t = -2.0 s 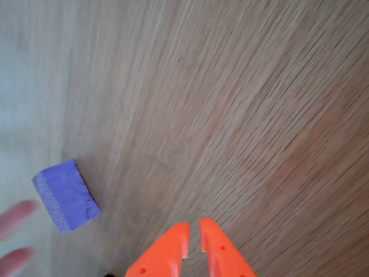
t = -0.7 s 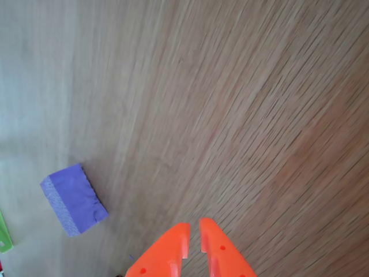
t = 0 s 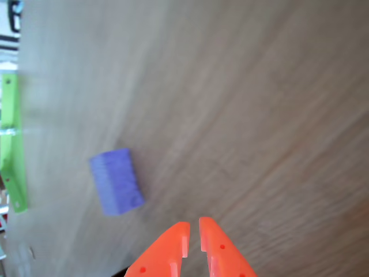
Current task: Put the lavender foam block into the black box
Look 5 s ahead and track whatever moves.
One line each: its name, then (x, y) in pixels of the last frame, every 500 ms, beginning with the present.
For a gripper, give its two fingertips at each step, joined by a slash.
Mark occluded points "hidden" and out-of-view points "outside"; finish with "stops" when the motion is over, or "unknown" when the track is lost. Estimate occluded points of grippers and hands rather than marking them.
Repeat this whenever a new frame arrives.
lavender foam block: (116, 182) (147, 182) (158, 157) (166, 135) (174, 146) (183, 156) (184, 143) (185, 129) (186, 116) (168, 120) (149, 129)
orange gripper: (184, 222)/(204, 218) (184, 221)/(204, 216) (174, 220)/(204, 217) (166, 220)/(205, 218) (176, 221)/(204, 218) (185, 223)/(204, 218) (150, 223)/(204, 218) (114, 224)/(204, 218) (79, 224)/(205, 219) (81, 224)/(205, 219) (87, 223)/(205, 219)

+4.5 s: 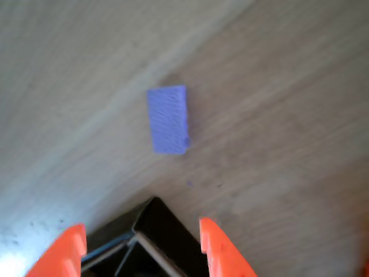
lavender foam block: (168, 120) (149, 129) (130, 138) (135, 129) (141, 119) (147, 140) (152, 168) (157, 196) (165, 212) (174, 225) (178, 230)
orange gripper: (81, 224)/(205, 219) (87, 223)/(205, 219) (93, 221)/(205, 219) (80, 224)/(205, 219) (66, 227)/(205, 219) (63, 228)/(205, 218) (62, 228)/(204, 218) (61, 227)/(204, 218) (92, 224)/(206, 217) (132, 220)/(208, 215) (148, 219)/(209, 215)

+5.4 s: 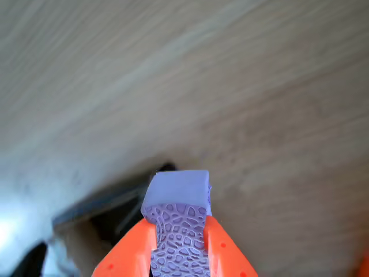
lavender foam block: (178, 231) (178, 232) (178, 237) (178, 257) (178, 274) hidden hidden hidden hidden hidden hidden
orange gripper: (149, 219)/(209, 216) (148, 221)/(208, 218) (146, 223)/(208, 219) (132, 221)/(206, 220) (127, 221)/(205, 220) (156, 221)/(205, 219) (184, 222)/(205, 218) stops

